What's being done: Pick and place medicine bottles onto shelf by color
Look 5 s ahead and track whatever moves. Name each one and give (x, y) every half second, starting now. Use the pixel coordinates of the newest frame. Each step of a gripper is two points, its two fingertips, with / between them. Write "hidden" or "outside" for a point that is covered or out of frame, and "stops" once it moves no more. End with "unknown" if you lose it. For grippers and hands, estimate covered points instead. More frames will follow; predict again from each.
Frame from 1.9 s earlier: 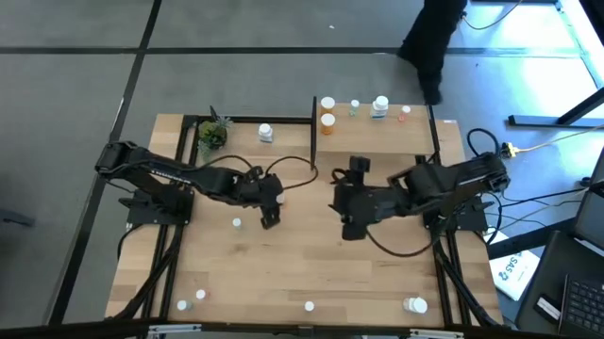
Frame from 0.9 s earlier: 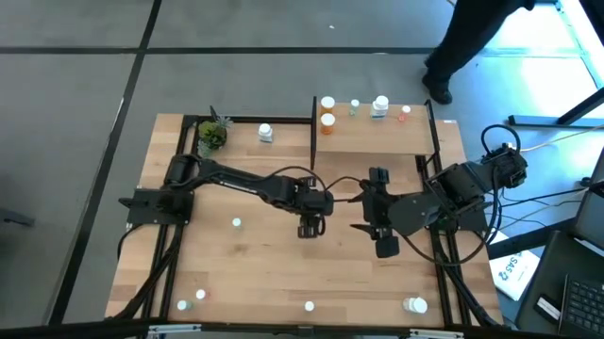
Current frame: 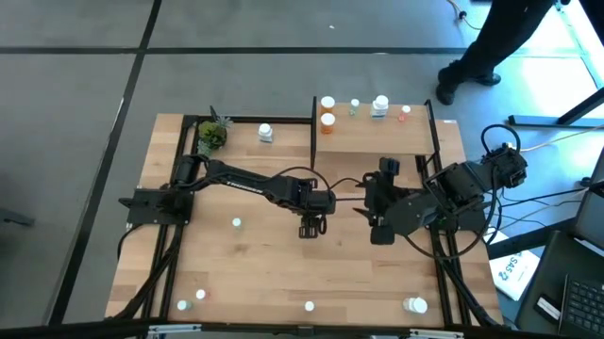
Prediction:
robot's left gripper: (316, 207)/(316, 218) (316, 207)/(316, 218) (316, 206)/(316, 218) (316, 205)/(316, 219) (316, 201)/(317, 220) (310, 192)/(311, 212) (298, 189)/(300, 211) (280, 188)/(284, 210) (262, 185)/(269, 207) (254, 184)/(261, 207) (254, 185)/(261, 207)
robot's right gripper: (354, 209)/(357, 188) (354, 210)/(356, 188) (354, 210)/(356, 188) (354, 210)/(356, 188) (354, 210)/(356, 188) (352, 211)/(355, 189) (351, 213)/(353, 191) (349, 214)/(351, 193) (352, 224)/(347, 204) (331, 218)/(326, 200) (321, 217)/(317, 201)

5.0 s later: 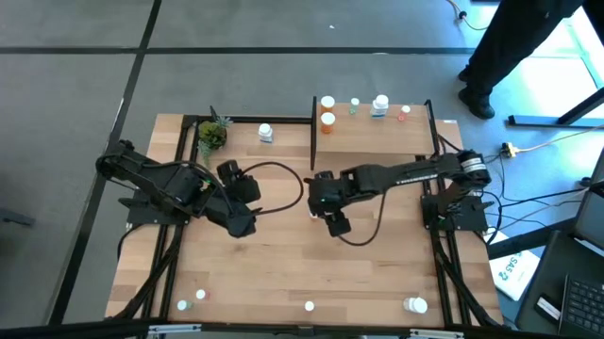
robot's right gripper: (321, 217)/(317, 201) (320, 217)/(317, 201) (319, 217)/(317, 202) (318, 217)/(315, 201) (313, 216)/(312, 201) (313, 220)/(313, 204) (312, 223)/(309, 208) (308, 219)/(307, 202) (314, 219)/(315, 197) stops

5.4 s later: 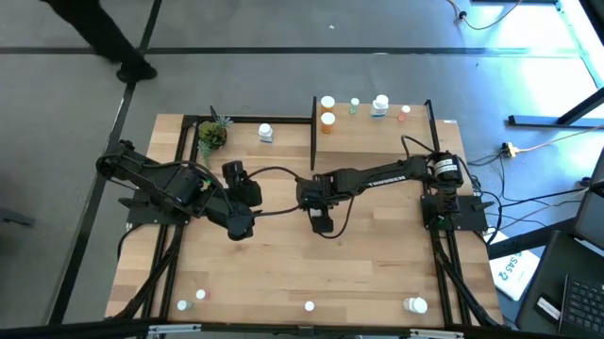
orange bottle with white cap: (316, 213) hidden hidden hidden hidden hidden (331, 143) hidden hidden (327, 140) (327, 140)
robot's left gripper: (257, 186)/(261, 210) (257, 186)/(261, 210) (257, 186)/(261, 210) (258, 186)/(262, 210) (258, 186)/(262, 210) (260, 185)/(262, 209) (262, 175)/(267, 198) (262, 173)/(267, 196) (261, 175)/(267, 198) (261, 181)/(265, 204) (261, 181)/(265, 204)
robot's right gripper: (314, 219)/(314, 199) (312, 217)/(312, 204) (314, 216)/(314, 203) (318, 199)/(318, 185) (326, 180)/(328, 165) (329, 152)/(333, 138) (327, 149)/(331, 136) (324, 144)/(329, 132) stops

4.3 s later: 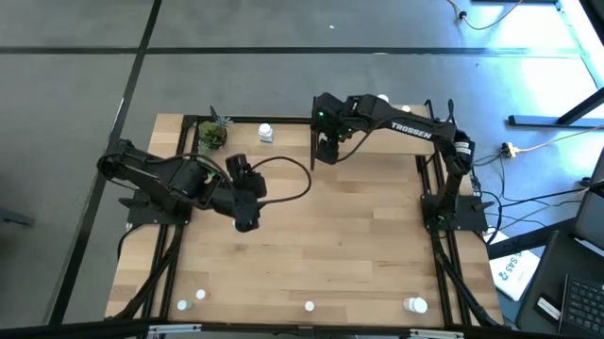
robot's left gripper: (261, 178)/(266, 202) (261, 181)/(265, 204) (261, 181)/(265, 204) (261, 181)/(265, 204) (260, 181)/(265, 204) (244, 185)/(253, 206) (230, 203)/(242, 222) (223, 209)/(238, 224) (229, 216)/(243, 230) stops
robot's right gripper: (321, 146)/(326, 134) (323, 145)/(327, 132) (321, 145)/(326, 131) (322, 142)/(328, 128) (325, 140)/(329, 125) (338, 162)/(340, 144) (354, 195)/(352, 175) (360, 211)/(357, 190) (355, 219)/(352, 199) stops

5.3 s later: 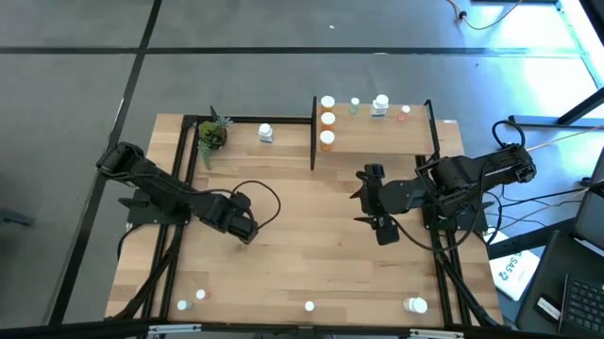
robot's left gripper: (231, 215)/(246, 226) (233, 216)/(246, 226) (233, 218)/(243, 227) (235, 220)/(241, 225) (237, 221)/(241, 225) (260, 216)/(264, 222) (290, 200)/(292, 206) (316, 206)/(316, 212) (320, 209)/(319, 215) (316, 210)/(316, 216) (314, 210)/(314, 216)
robot's right gripper: (354, 219)/(351, 199) (354, 219)/(351, 199) (354, 220)/(351, 199) (354, 220)/(351, 199) (354, 219)/(351, 199) (355, 219)/(351, 199) (358, 218)/(354, 198) (369, 209)/(366, 188) (369, 209)/(366, 188) (366, 192)/(367, 171) (366, 192)/(367, 171)

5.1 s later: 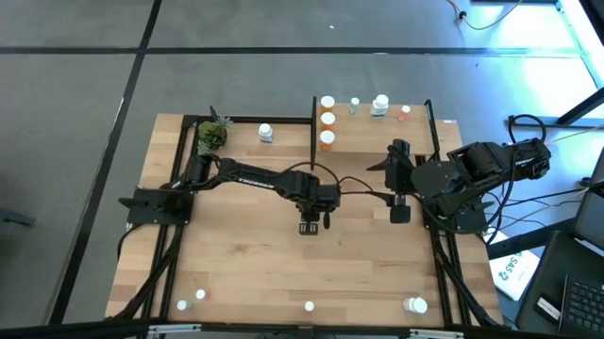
robot's left gripper: (314, 210)/(314, 216) (314, 210)/(314, 216) (314, 208)/(314, 217) (314, 205)/(314, 219) (313, 206)/(314, 220) (313, 200)/(314, 215) (309, 196)/(310, 212) (280, 193)/(283, 210) (250, 198)/(256, 214) (250, 202)/(255, 218) (250, 205)/(254, 222)
robot's right gripper: (366, 192)/(367, 171) (366, 192)/(367, 171) (366, 192)/(367, 171) (366, 192)/(367, 171) (366, 192)/(367, 171) (366, 192)/(367, 171) (365, 193)/(366, 172) (365, 194)/(366, 172) (363, 199)/(361, 177) (337, 216)/(334, 197) (325, 218)/(321, 201)

